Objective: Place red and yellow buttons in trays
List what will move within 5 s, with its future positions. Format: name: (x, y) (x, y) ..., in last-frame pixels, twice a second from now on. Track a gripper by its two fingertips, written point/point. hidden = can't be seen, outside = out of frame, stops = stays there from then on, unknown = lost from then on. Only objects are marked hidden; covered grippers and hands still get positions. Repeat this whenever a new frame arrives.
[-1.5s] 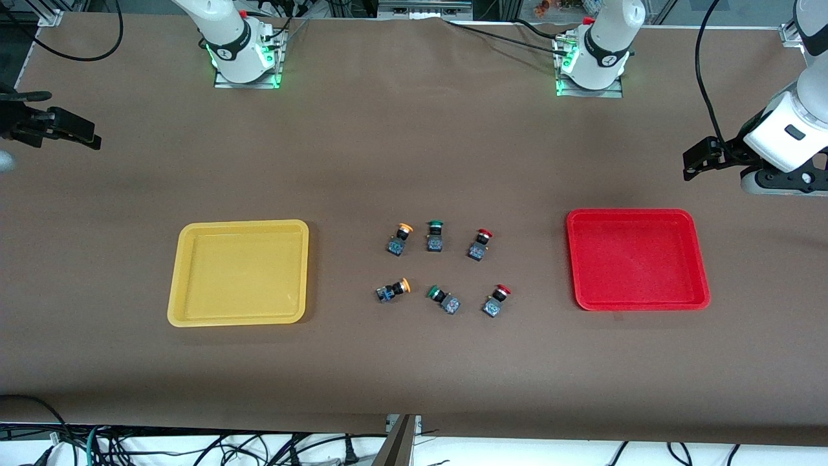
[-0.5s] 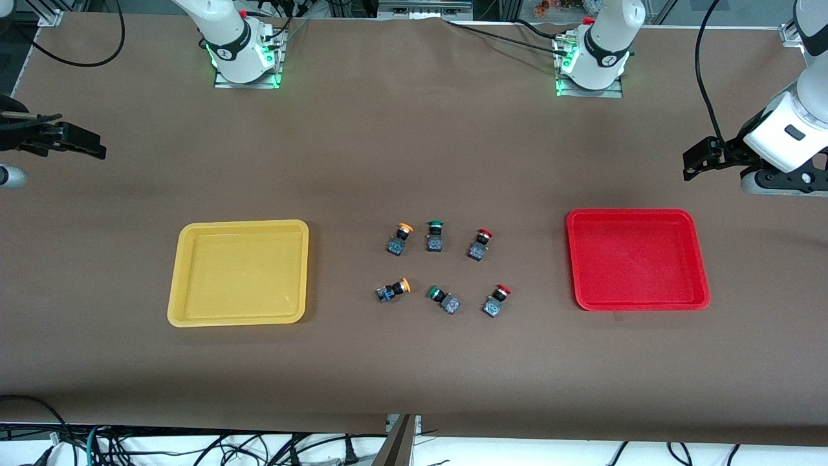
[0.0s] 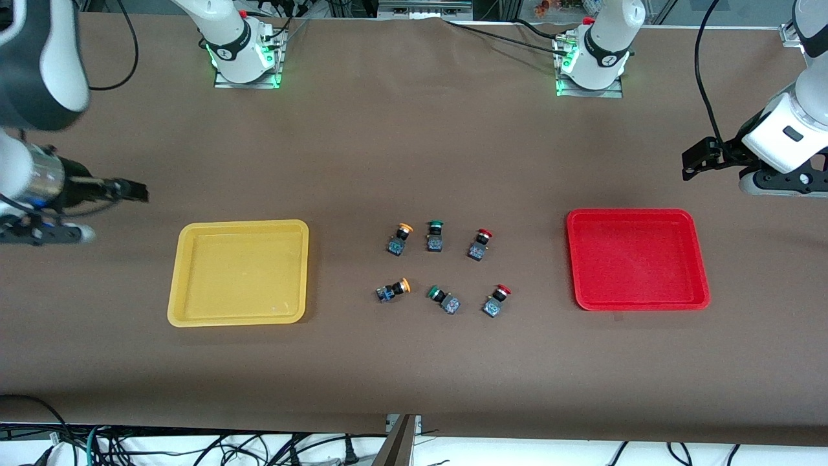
yellow push button: (400, 239) (400, 239) (400, 239) (400, 239) (400, 239) (359, 249) (309, 260) (260, 272) (197, 271) (203, 271) (204, 271)
robot's left gripper: (685, 175)/(738, 177) (631, 191)/(678, 198) (539, 267)/(577, 279) (495, 292)/(530, 306) (477, 291)/(509, 305) (475, 296)/(504, 310) (491, 309)/(506, 315) (551, 274)/(567, 281) (629, 258)/(644, 266) (604, 258)/(622, 269) (587, 250)/(621, 268)
robot's right gripper: (94, 195)/(142, 196) (209, 237)/(248, 247) (320, 250)/(353, 265) (365, 243)/(396, 256) (376, 242)/(407, 252) (386, 245)/(401, 250) (364, 260)/(378, 264) (254, 283)/(270, 283) (188, 279)/(203, 278) (188, 279)/(212, 277) (261, 280)/(296, 288)

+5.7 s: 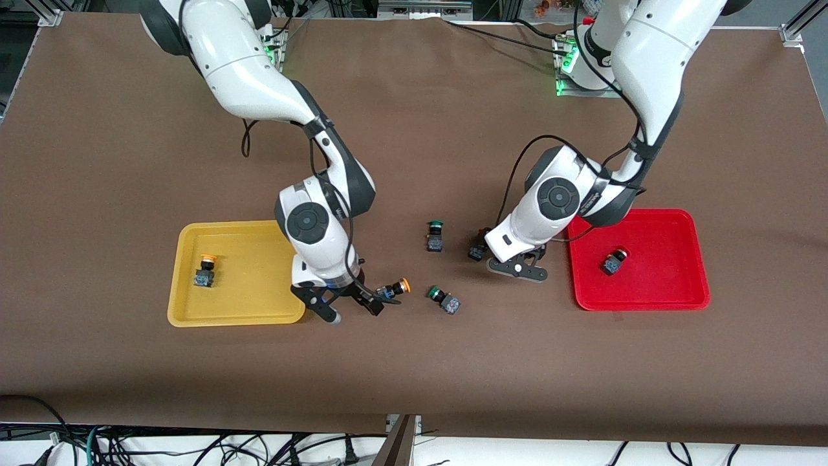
yellow push button: (393, 290) (393, 290) (388, 289) (371, 286) (294, 278) (260, 269) (264, 264) stops
red push button: (480, 245) hidden hidden hidden hidden hidden (655, 258) stops
robot's left gripper: (486, 247)/(521, 255) (469, 247)/(502, 257) (469, 246)/(500, 257) (473, 249)/(491, 255) (513, 268)/(528, 272) (631, 260)/(647, 268) (653, 254)/(669, 264) (665, 250)/(700, 269) (696, 199)/(748, 209) (719, 199)/(774, 202) (708, 178)/(762, 177)
robot's right gripper: (346, 291)/(372, 311) (368, 289)/(394, 308) (377, 292)/(393, 303) (353, 290)/(369, 299) (277, 287)/(297, 289) (249, 276)/(268, 274) (238, 276)/(268, 272) (171, 255)/(212, 252) (97, 205)/(145, 204) (18, 150)/(75, 153) (30, 150)/(86, 153)

